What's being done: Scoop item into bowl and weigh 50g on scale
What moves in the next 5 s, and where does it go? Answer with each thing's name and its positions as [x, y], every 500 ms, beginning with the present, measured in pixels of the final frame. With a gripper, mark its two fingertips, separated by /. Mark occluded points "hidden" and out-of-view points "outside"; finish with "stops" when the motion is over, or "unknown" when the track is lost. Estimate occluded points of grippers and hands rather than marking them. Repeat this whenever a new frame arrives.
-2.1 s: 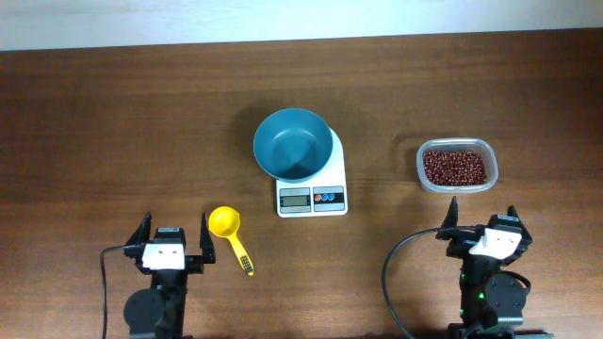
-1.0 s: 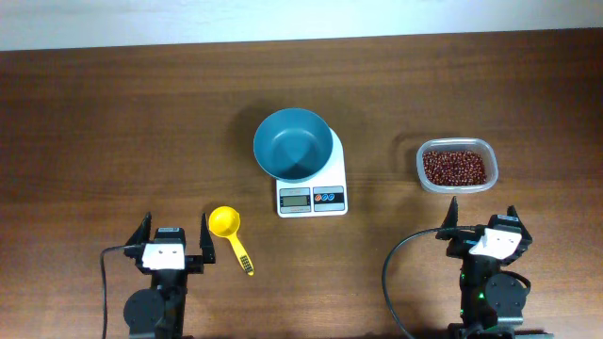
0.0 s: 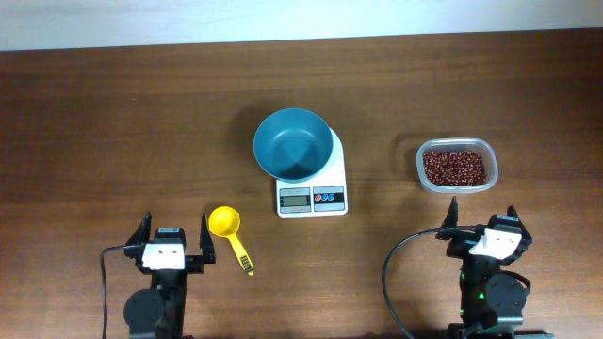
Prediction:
robot's left gripper: [152, 216]/[204, 216] [152, 216]/[204, 216] [154, 214]/[206, 216] [169, 223]/[219, 230] [157, 231]/[210, 232] [186, 232]/[231, 227] [175, 241]/[214, 220] [195, 240]/[215, 228] [204, 236]/[225, 226] [206, 238]/[220, 230] [217, 236]/[217, 235]

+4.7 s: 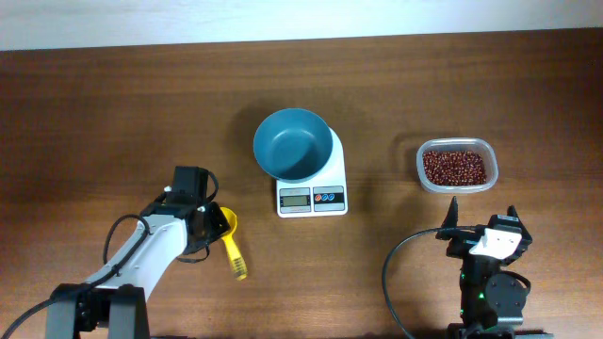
yellow measuring scoop: [227, 237] [225, 232] [224, 227] [231, 222] [236, 219] stops
robot's left gripper: [212, 234]/[215, 232] [213, 218]/[213, 218] [204, 225]/[204, 225] [221, 229]/[221, 229] [222, 229]/[222, 229] [222, 229]/[222, 228] [222, 229]/[222, 228] [222, 229]/[222, 228] [222, 229]/[222, 228] [221, 229]/[221, 228] [221, 235]/[221, 222]
robot's right gripper: [456, 199]/[510, 207] [456, 199]/[510, 207] [425, 203]/[465, 203] [382, 244]/[385, 238] [377, 238]/[388, 242] [292, 235]/[312, 224] [270, 226]/[281, 221] [263, 229]/[268, 227] [264, 228]/[266, 227] stops

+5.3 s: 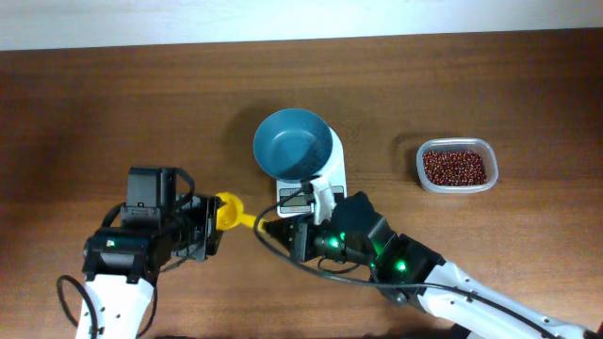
yellow measuring scoop: [243, 218] [341, 211] [450, 242] [473, 236] [491, 222] [487, 209] [483, 195] [479, 182] stops
robot's left gripper: [221, 231]/[223, 204] [205, 206]/[227, 166] [234, 210]/[275, 194] [299, 226]/[299, 226] [314, 216]/[314, 216] [307, 218]/[307, 218] [320, 216]/[320, 216] [321, 210]/[321, 210] [322, 205]/[322, 205] [324, 201]/[324, 201] [321, 198]/[321, 198]
robot's right gripper: [270, 226]/[271, 226] [367, 232]/[367, 232] [470, 273]/[470, 273] [473, 259]/[473, 259] [484, 232]/[484, 232] [485, 223]/[485, 223] [501, 203]/[502, 203] [493, 186]/[494, 186] stops

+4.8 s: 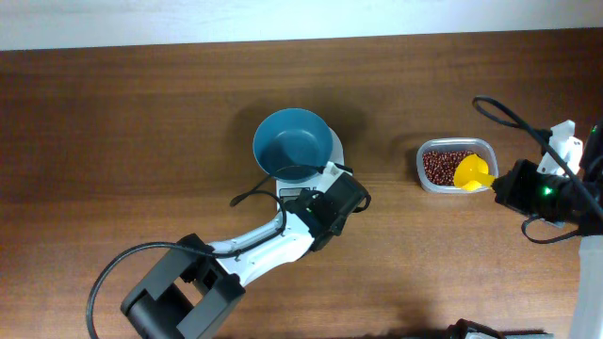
blue bowl: [293, 144] [293, 144] [293, 144] [293, 144] [294, 144] [297, 144] [301, 144] [304, 143] stops
robot's left gripper: [325, 201]/[325, 201] [322, 195]/[322, 195] [308, 209]/[308, 209] [226, 179]/[226, 179] [243, 143]/[243, 143] [255, 142]/[255, 142] [262, 140]/[262, 140] stops

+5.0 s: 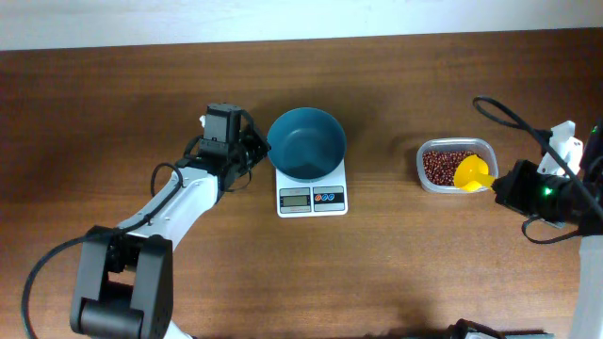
robot's left gripper: [265, 143]/[265, 143] [265, 145]/[265, 145] [266, 144]/[266, 144] [260, 154]/[260, 154] [237, 183]/[237, 183] [285, 219]/[285, 219] [323, 207]/[323, 207] [326, 205]/[326, 205] [327, 203]/[327, 203] [322, 194]/[322, 194] [322, 195]/[322, 195]

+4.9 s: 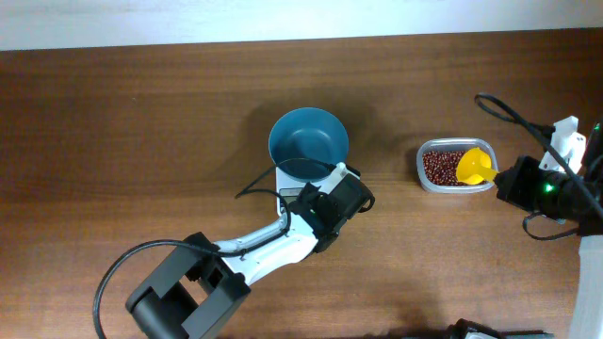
yellow measuring scoop: [481, 170] [481, 170] [483, 168] [482, 170] [481, 172] [485, 167] [487, 163] [481, 166] [467, 170] [459, 171] [458, 169]
clear container of red beans: [457, 166] [457, 166] [457, 166] [457, 166] [457, 166] [457, 166] [457, 166] [458, 166] [454, 166] [447, 165] [442, 164]
robot's left gripper: [322, 194]/[322, 194] [322, 196]/[322, 196] [325, 201]/[325, 201] [318, 179]/[321, 181] [165, 110]/[183, 103] [130, 126]/[173, 98] [131, 125]/[170, 95] [131, 125]/[171, 95] [132, 131]/[172, 101] stops
robot's right gripper: [497, 176]/[497, 177] [497, 176]/[497, 177] [498, 174]/[498, 174] [497, 178]/[497, 178] [497, 178]/[497, 178] [499, 170]/[499, 170] [498, 160]/[499, 160] [488, 160]/[488, 160] [470, 166]/[470, 166] [449, 165]/[449, 165] [463, 166]/[463, 166]

